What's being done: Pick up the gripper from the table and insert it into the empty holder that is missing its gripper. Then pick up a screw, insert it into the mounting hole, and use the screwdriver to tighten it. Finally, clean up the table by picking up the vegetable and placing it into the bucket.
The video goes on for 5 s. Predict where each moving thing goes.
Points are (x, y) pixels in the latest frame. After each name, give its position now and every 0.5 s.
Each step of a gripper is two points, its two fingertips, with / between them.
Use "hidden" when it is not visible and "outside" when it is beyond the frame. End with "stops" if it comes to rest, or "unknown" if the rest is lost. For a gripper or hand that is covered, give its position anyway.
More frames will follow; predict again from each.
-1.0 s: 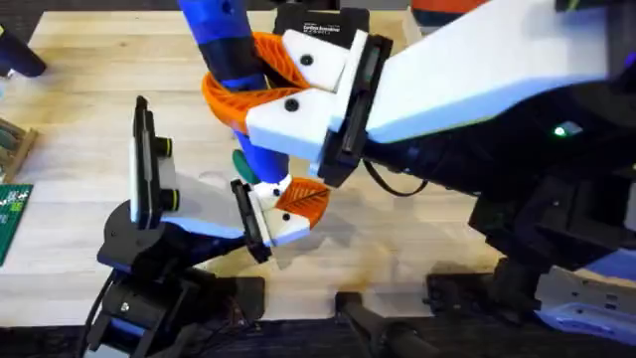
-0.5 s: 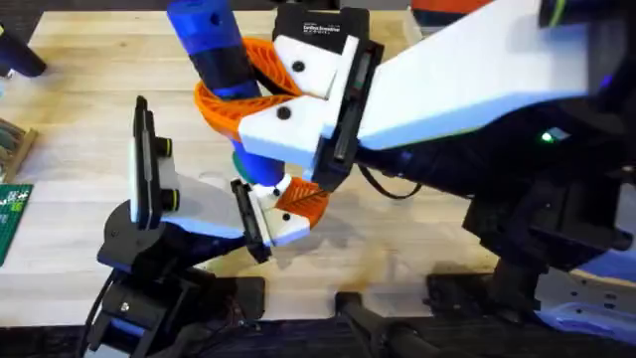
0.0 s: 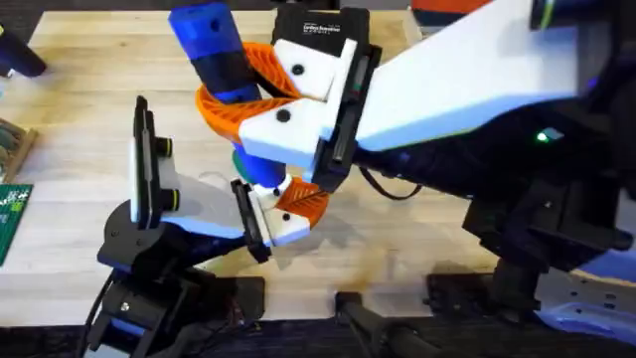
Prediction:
blue electric screwdriver: (235, 96) (233, 95) (233, 96) (235, 99) (237, 101) (241, 96) (250, 80) (295, 77) (452, 127) hidden hidden
small dark screw: (276, 191) (276, 191) (276, 191) (277, 192) (278, 193) (278, 193) (276, 189) (276, 189) (276, 189) (276, 189) (270, 171)
left gripper: (329, 188)/(329, 192) (329, 188)/(329, 192) (329, 188)/(329, 192) (329, 189)/(329, 193) (330, 190)/(330, 194) (331, 191)/(331, 194) (331, 190)/(331, 193) (331, 190)/(331, 193) (331, 190)/(331, 193) (331, 190)/(331, 193) (322, 175)/(340, 211)
right gripper: (217, 55)/(198, 88) (214, 53)/(196, 87) (215, 56)/(197, 90) (217, 60)/(199, 93) (219, 62)/(202, 95) (225, 55)/(207, 88) (237, 37)/(218, 68) (280, 37)/(266, 66) (439, 119)/(439, 139) (438, 111)/(435, 133) (438, 94)/(429, 140)

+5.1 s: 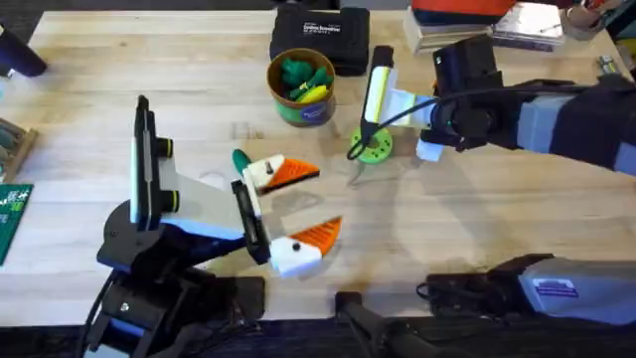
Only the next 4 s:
green toy cucumber: (246, 167) (246, 167) (246, 167) (246, 167) (246, 167) (245, 171) (257, 116) (272, 94) (281, 86)
small dark screw: (268, 167) (256, 150) hidden hidden hidden hidden hidden hidden hidden
left gripper: (320, 171)/(342, 216) (313, 149)/(345, 206) (291, 150)/(288, 182) (282, 147)/(238, 165) (272, 151)/(208, 179) (254, 161)/(231, 168) (267, 103)/(237, 113) (290, 68)/(244, 93) (306, 50)/(248, 87)
right gripper: (438, 91)/(427, 142) (429, 87)/(409, 107) (429, 80)/(414, 101) (429, 76)/(416, 97) (428, 85)/(418, 97) stops

